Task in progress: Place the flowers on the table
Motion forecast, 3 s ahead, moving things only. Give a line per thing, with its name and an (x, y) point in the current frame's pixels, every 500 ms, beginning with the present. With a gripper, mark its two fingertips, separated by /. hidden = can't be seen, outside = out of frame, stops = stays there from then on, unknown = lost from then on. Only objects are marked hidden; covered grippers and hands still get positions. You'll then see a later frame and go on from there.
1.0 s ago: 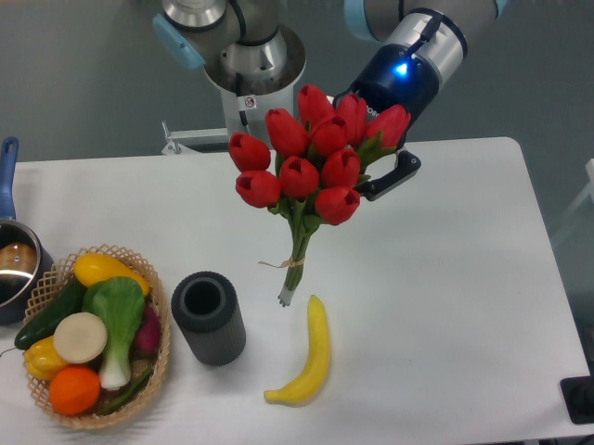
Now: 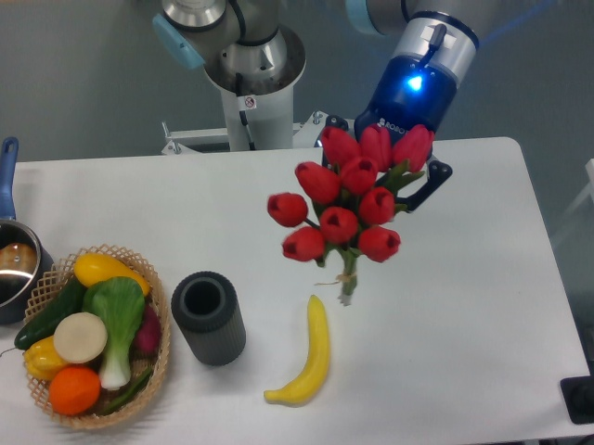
red tulip bouquet: (351, 201) (384, 224) (396, 245) (379, 248) (348, 243) (338, 252) (328, 261)
gripper: (366, 238)/(327, 219) (417, 240)/(376, 232) (431, 241)/(396, 237) (410, 238)/(381, 233) (374, 231)/(348, 223) (359, 236)/(335, 227) (347, 241)/(324, 232)

